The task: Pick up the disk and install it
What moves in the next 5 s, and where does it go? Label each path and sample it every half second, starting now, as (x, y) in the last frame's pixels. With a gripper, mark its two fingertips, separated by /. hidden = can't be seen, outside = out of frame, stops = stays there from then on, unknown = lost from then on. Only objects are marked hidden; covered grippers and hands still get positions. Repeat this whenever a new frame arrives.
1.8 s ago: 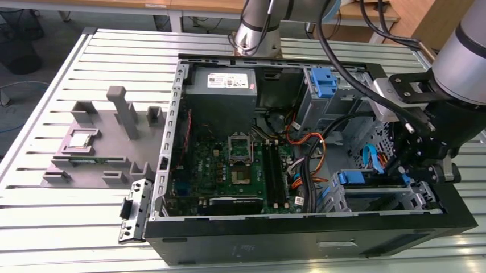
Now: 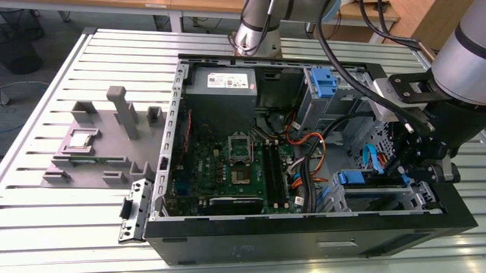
gripper: (395, 171)/(397, 175) (395, 171)/(397, 174) (395, 170)/(397, 174) (395, 169)/(396, 173) (393, 171)/(395, 174) (393, 171)/(395, 175) (393, 171)/(394, 175) (393, 171)/(394, 175) (392, 169)/(396, 177) (397, 164)/(401, 172) (402, 159)/(406, 167)

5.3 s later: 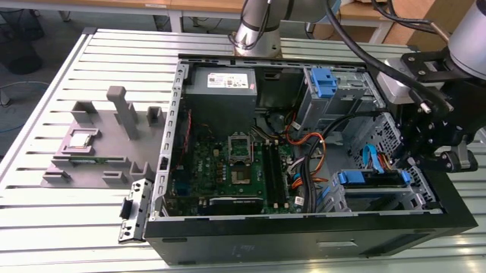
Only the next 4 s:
gripper: (402, 159)/(406, 167) (395, 159)/(399, 167) (393, 159)/(397, 167) (391, 154)/(394, 162) (387, 154)/(390, 163) stops

